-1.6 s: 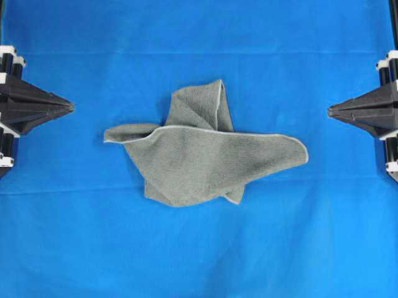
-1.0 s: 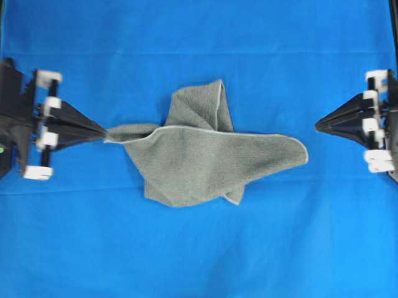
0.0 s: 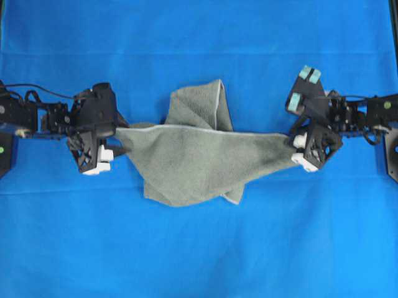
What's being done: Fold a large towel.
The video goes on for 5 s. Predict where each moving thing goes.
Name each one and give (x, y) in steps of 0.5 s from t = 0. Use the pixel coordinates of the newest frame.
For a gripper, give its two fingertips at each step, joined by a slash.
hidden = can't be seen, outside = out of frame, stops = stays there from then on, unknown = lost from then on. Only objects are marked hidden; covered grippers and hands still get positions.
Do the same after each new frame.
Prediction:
grey-green towel: (203, 149) (195, 126) (187, 102) (200, 73) (227, 43) (214, 15) (177, 95) (197, 164) (202, 150) (198, 115) (197, 109)
robot's left gripper: (129, 124)/(132, 155) (127, 131)/(127, 136) (104, 94)/(105, 101) (78, 47)/(79, 55) outside outside (13, 99)/(11, 108) outside (81, 48)/(84, 52) (100, 3)/(104, 6) (103, 46)/(105, 51)
robot's right gripper: (283, 152)/(294, 128) (289, 143)/(293, 133) (304, 110)/(307, 98) (365, 52)/(367, 36) outside outside (397, 76)/(394, 56) outside (349, 42)/(357, 30) outside (331, 11)/(342, 2)

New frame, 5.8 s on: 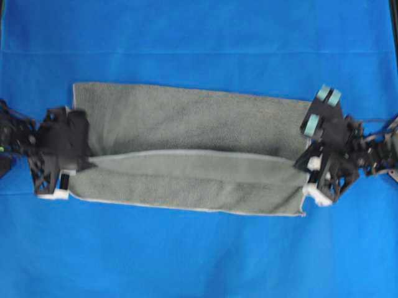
grey-green towel: (189, 150) (189, 150) (188, 150) (187, 150) (186, 150) (185, 150) (184, 144) (185, 115) (203, 100) (213, 109) (241, 118)
robot's left gripper: (97, 163)/(97, 168) (103, 165)/(101, 181) (94, 159)/(84, 199) (89, 97)/(92, 133) (101, 90)/(105, 121) (101, 102)/(102, 107) (93, 93)/(94, 98) (59, 86)/(60, 92) (78, 115)/(78, 122) (143, 185)/(141, 192) (225, 221)/(223, 228)
robot's right gripper: (293, 171)/(298, 162) (281, 210)/(288, 185) (290, 210)/(294, 170) (292, 126)/(313, 95) (290, 122)/(310, 96) (298, 115)/(304, 107) (296, 114)/(303, 105) (318, 117)/(322, 104) (323, 64)/(331, 53) outside outside

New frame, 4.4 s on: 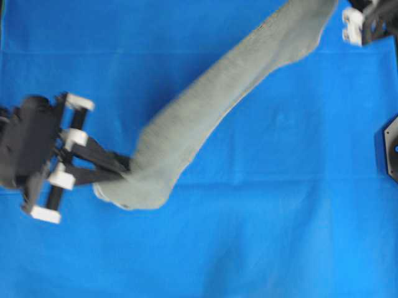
grey-green towel: (210, 107) (226, 118) (299, 119) (326, 130) (279, 139) (251, 142) (235, 144) (228, 149) stops
robot's left gripper: (129, 174)/(127, 181) (209, 216)/(206, 223) (309, 236)/(307, 243) (366, 249)/(365, 256) (264, 232)/(263, 238) (219, 240)/(219, 246) (210, 217)/(210, 257) (170, 197)/(166, 240) (159, 58)/(169, 94) (179, 44)/(195, 70) (188, 37)/(203, 54)
robot's right gripper: outside outside outside outside outside (209, 10)/outside (199, 28)/outside (238, 49)/(256, 11) (289, 62)/(309, 27) (270, 59)/(293, 33) (257, 50)/(276, 28)

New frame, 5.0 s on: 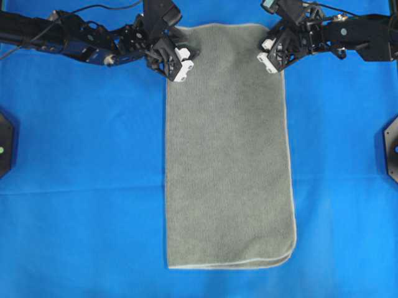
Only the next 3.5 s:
grey-green towel: (228, 148) (230, 136) (230, 110) (230, 136) (229, 157) (229, 163) (228, 168) (228, 171)
robot's left gripper: (189, 37)/(202, 54) (190, 41)/(193, 45) outside (195, 38)/(197, 44) (184, 146)/(184, 152) (185, 191)/(184, 197) (182, 202)/(174, 240) (160, 219)/(144, 262)
robot's right gripper: (257, 50)/(276, 29) (267, 45)/(275, 36) outside (291, 43)/(301, 33) (285, 139)/(291, 127) (274, 183)/(277, 171) (274, 221)/(278, 183) (287, 230)/(290, 185)

